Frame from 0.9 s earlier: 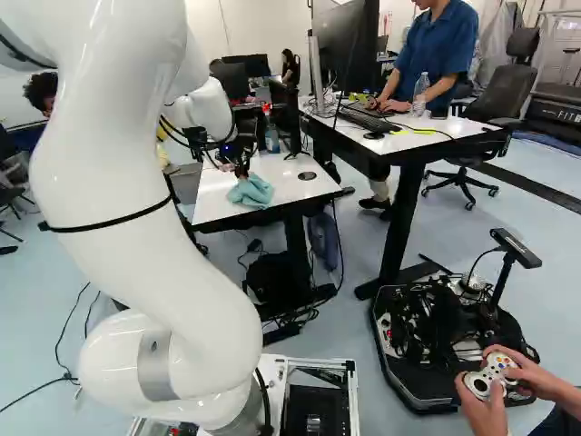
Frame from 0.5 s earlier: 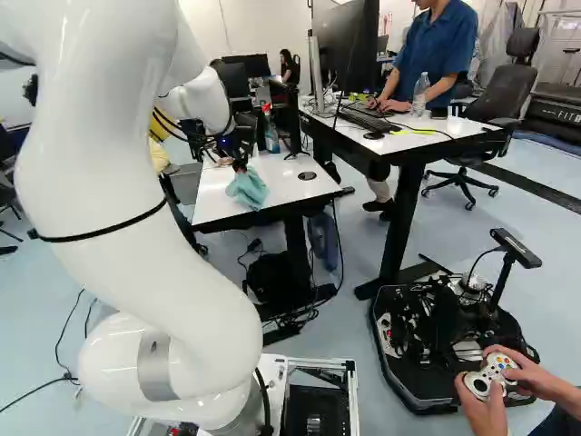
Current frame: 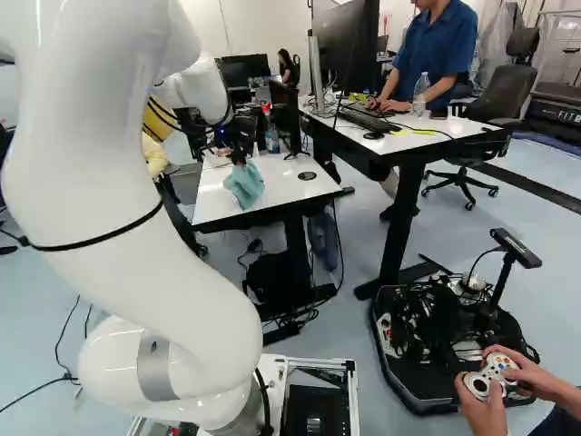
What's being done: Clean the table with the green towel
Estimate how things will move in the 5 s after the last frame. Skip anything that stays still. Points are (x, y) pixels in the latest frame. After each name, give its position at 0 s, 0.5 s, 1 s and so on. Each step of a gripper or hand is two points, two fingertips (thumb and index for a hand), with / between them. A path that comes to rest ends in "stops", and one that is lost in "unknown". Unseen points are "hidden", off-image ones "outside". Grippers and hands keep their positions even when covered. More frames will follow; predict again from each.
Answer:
green towel: (245, 183) (244, 176) (243, 167) (243, 162) (245, 160) (255, 159) (269, 158) (284, 157) (296, 153) (305, 150) (305, 149)
operator's right hand: (503, 372)/(484, 352) (501, 372)/(483, 352) (500, 370)/(481, 352) (499, 371)/(479, 353) (498, 371)/(476, 354) (499, 371)/(475, 355) (499, 371)/(475, 355) (499, 371)/(475, 354) (498, 370)/(476, 354) (498, 370)/(476, 354) (502, 356)/(476, 355)
robot's right gripper: (246, 166)/(248, 166) (245, 159)/(247, 159) (244, 151)/(246, 150) (243, 143)/(245, 143) (244, 143)/(246, 143) (256, 143)/(259, 143) (271, 141)/(273, 141) (286, 140)/(288, 139) (301, 136)/(303, 136) (308, 133)/(310, 133) (308, 133)/(310, 133)

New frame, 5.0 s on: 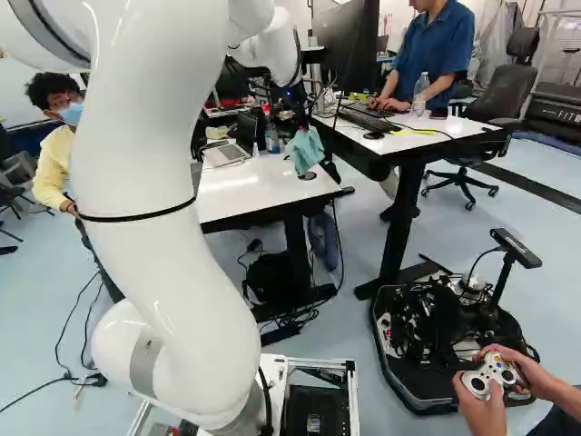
green towel: (305, 149) (308, 164) (308, 172) (308, 179) stops
white game controller: (490, 375) (490, 375) (491, 375) (492, 375) (493, 375) (497, 377) (516, 393) (558, 417) (547, 400) (521, 376) (511, 366)
operator's left hand: (493, 380)/(458, 372) (493, 380)/(458, 372) (495, 381)/(461, 371) (498, 381)/(463, 370) (498, 381)/(463, 370) (500, 380)/(466, 371) (497, 396)/(480, 387) (536, 422)/(522, 412) (520, 401)/(511, 392) (495, 374)/(487, 370) (485, 363)/(478, 360)
operator's right hand: (502, 356)/(476, 355) (502, 356)/(475, 355) (499, 356)/(475, 354) (496, 356)/(476, 353) (495, 358)/(477, 352) (501, 365)/(481, 355) (521, 379)/(497, 370) (566, 406)/(538, 392) (555, 387)/(530, 374) (530, 365)/(507, 354) (519, 356)/(497, 346)
robot's right gripper: (308, 133)/(310, 133) (305, 133)/(313, 133) (292, 129)/(325, 129) (291, 129)/(326, 129) (289, 130)/(324, 130) (288, 133)/(323, 133) (284, 139)/(319, 139) (279, 149)/(314, 149) (271, 163)/(307, 163) (263, 177)/(300, 177) (257, 188)/(295, 188)

